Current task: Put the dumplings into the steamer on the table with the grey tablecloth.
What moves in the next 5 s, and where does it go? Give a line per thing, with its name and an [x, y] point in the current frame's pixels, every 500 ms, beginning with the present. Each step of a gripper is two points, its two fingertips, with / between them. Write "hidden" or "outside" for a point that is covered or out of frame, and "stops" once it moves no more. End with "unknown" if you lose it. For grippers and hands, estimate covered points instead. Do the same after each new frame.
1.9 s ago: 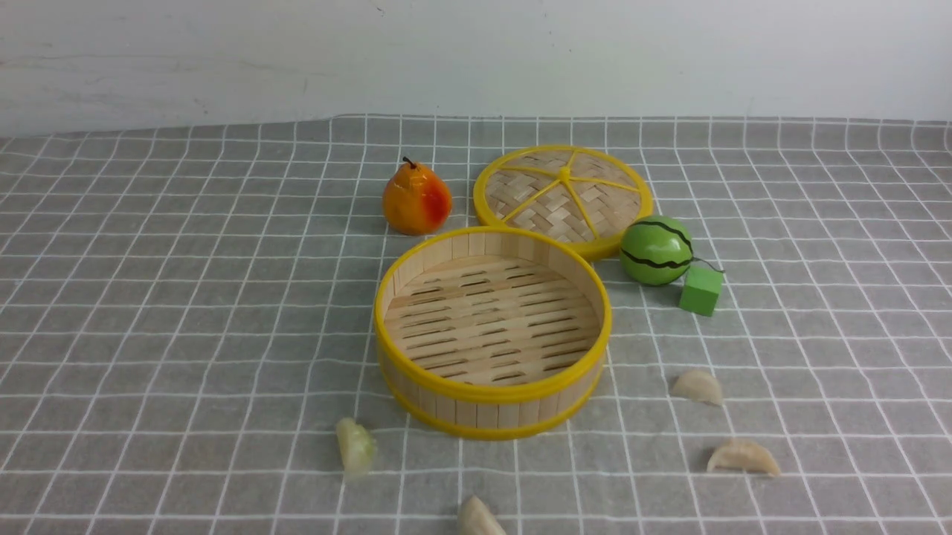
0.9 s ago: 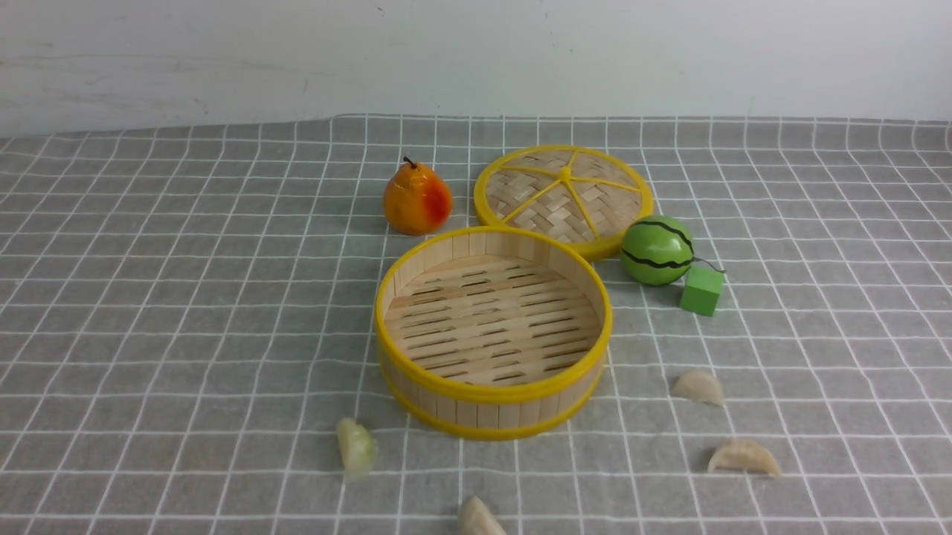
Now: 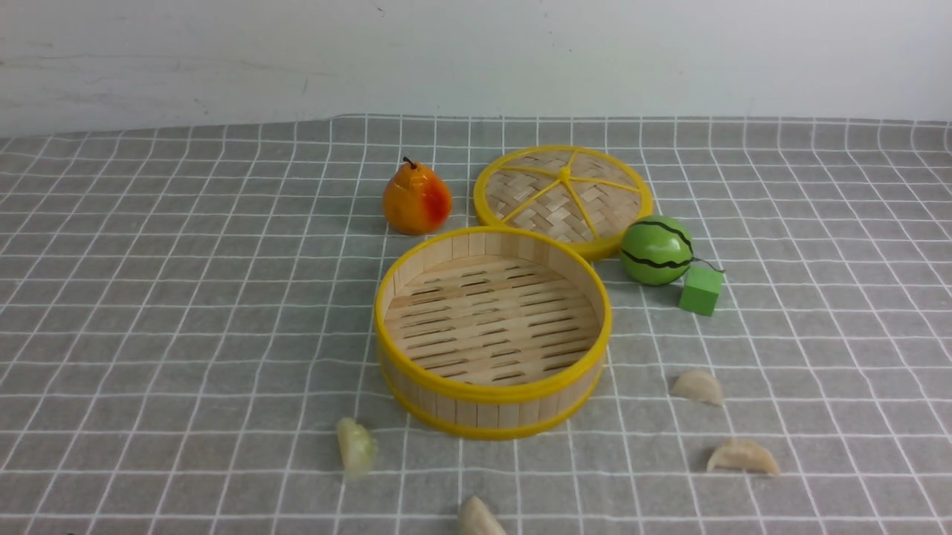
pale green dumpling: [355, 447] [355, 447] [355, 447] [355, 447] [351, 449] [345, 452] [401, 388] [494, 297] stops
robot's left gripper: outside outside/[103, 527] [123, 509]/[123, 509] [224, 481]/[224, 481] [310, 450]/[388, 450] [336, 458]/[375, 453] [391, 297]/[422, 297] [494, 297]/[519, 297] [465, 277]/[524, 280] [368, 192]/[450, 200] [406, 480]/[489, 489]
robot's right gripper: outside outside outside [809, 478]/[810, 477] [806, 465]/[807, 465] [806, 465]/[807, 465] [806, 462]/[808, 461] [815, 458]/[817, 456] [818, 459]/[822, 457] [816, 455]/[821, 452] [808, 455]/[815, 451]

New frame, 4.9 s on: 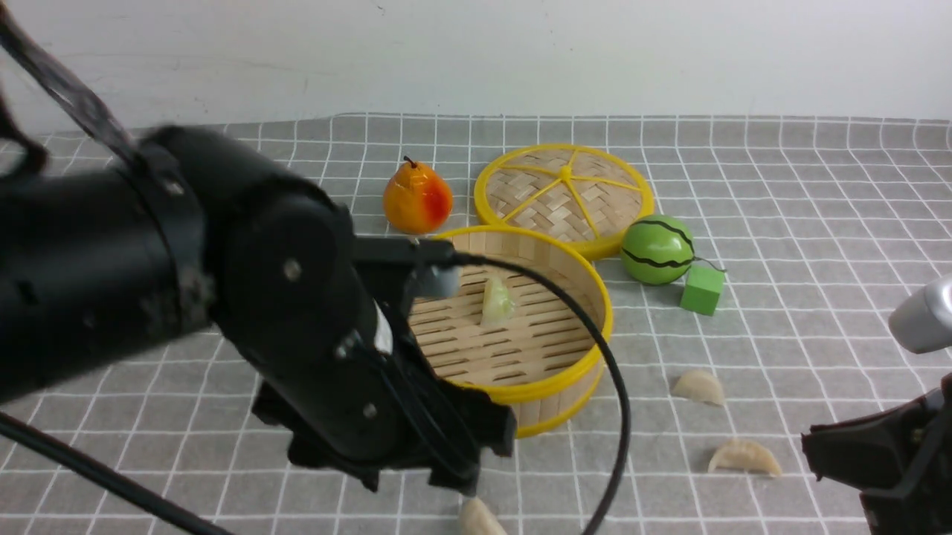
white dumpling: [480, 522] hidden hidden [430, 378] [437, 342] [443, 306] stops
robot's left gripper: [381, 462]/[468, 474] [446, 530]/[511, 529] outside [418, 305]/[449, 310] [432, 287]/[457, 290] [430, 286]/[472, 290] [380, 83]/[401, 83] [209, 314]/[209, 314] outside stops
robot's right gripper: [809, 454]/[815, 450] [808, 461]/[816, 456] [807, 467]/[816, 462] [806, 469]/[816, 462] [810, 483]/[822, 475] [830, 445]/[843, 437] [795, 355]/[806, 348] [717, 366]/[756, 334] [688, 407]/[718, 381] [691, 385]/[706, 372] [535, 327]/[551, 316]

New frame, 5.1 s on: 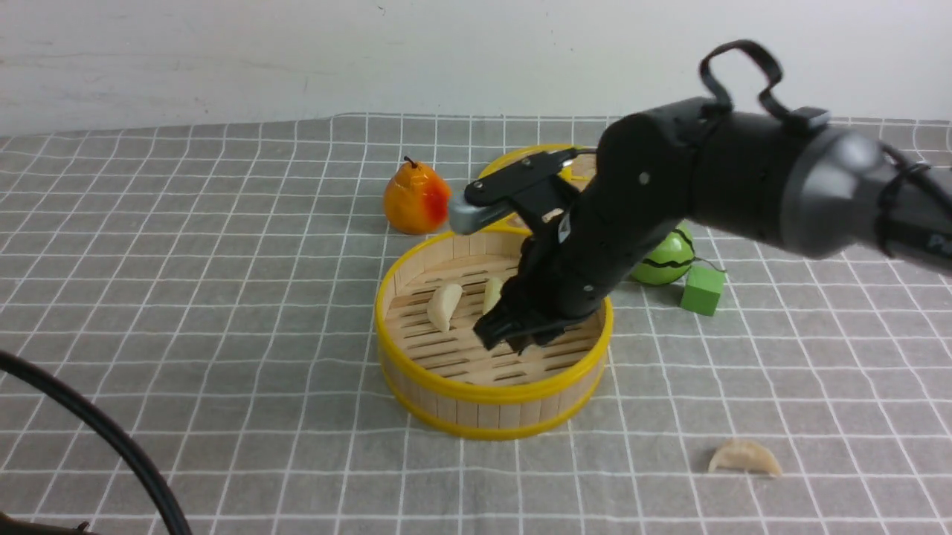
long beige dumpling: [744, 459] [744, 459] [744, 459] [741, 460] [728, 425] [655, 323] [563, 301] [546, 326] [539, 335] stops
robot's right gripper: [514, 337]/[531, 326] [477, 374]/[505, 357] [611, 339]/[655, 300] [727, 467]/[756, 425] [723, 458]/[735, 443] [631, 283]/[649, 272] [535, 291]/[552, 281] [529, 326]/[548, 316] [535, 236]/[569, 221] [653, 9]/[653, 9] outside

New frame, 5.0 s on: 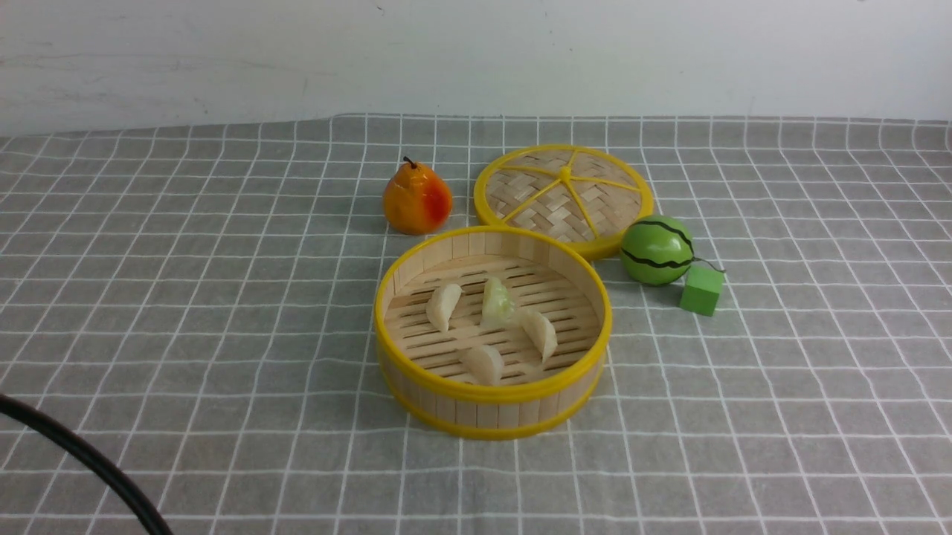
robot's left gripper: outside outside outside outside outside outside outside [10, 457]/[10, 457] outside outside outside

